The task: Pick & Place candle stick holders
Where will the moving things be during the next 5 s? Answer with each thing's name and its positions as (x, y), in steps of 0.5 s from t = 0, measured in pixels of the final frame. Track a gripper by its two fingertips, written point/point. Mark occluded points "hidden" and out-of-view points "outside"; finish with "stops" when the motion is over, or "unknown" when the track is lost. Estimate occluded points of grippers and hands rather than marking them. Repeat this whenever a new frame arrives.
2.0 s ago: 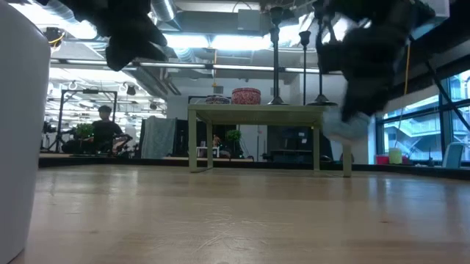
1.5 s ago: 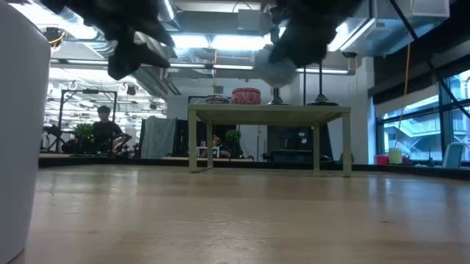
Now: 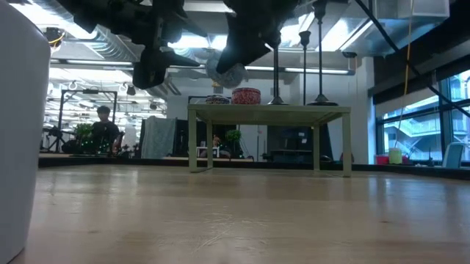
blue patterned round tin: (225, 70) (219, 55) (220, 58) (223, 62) (226, 64) (223, 62) (222, 60) (222, 59) (219, 64) (209, 80) (212, 91)
robot's left gripper: (198, 64)/(205, 38) (202, 58)/(208, 31) (206, 66)/(212, 40) (212, 73)/(219, 45) (215, 67)/(221, 37) (215, 71)/(221, 42) (214, 71)/(220, 47) (215, 71)/(221, 49) (211, 50)/(214, 29) (202, 84)/(208, 66) (205, 95)/(212, 79)
robot's right gripper: (221, 71)/(232, 72) (211, 53)/(223, 59) (213, 57)/(224, 61) (216, 59)/(226, 63) (225, 66)/(233, 68) (217, 64)/(229, 66) (217, 64)/(228, 65) (231, 51)/(236, 52) outside (378, 18)/(362, 30) (378, 44)/(358, 56)

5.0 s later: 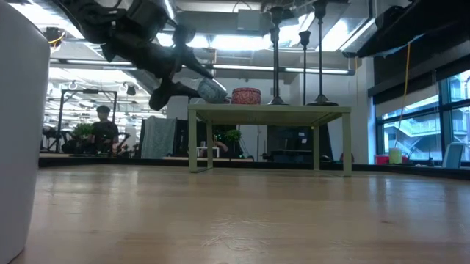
robot's left gripper: (205, 95)/(212, 79) (203, 99)/(212, 81) (198, 104)/(207, 87) (198, 99)/(206, 82) (179, 21)/(177, 11) outside (126, 19)/(125, 17) (131, 36)/(129, 33) (129, 38)/(126, 35) (129, 48)/(126, 45) (129, 59)/(126, 56)
robot's right gripper: (378, 44)/(358, 56) (376, 26)/(354, 41) (378, 22)/(353, 38) (378, 22)/(353, 38) (372, 32)/(346, 27) outside/(349, 14) (398, 5)/(373, 30) (398, 39)/(376, 60) (420, 27)/(379, 52) (424, 28)/(380, 52) (405, 37)/(373, 57)

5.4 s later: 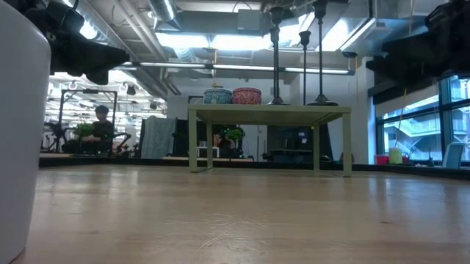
robot's right gripper: (381, 49)/(366, 65) (382, 48)/(375, 55) stops

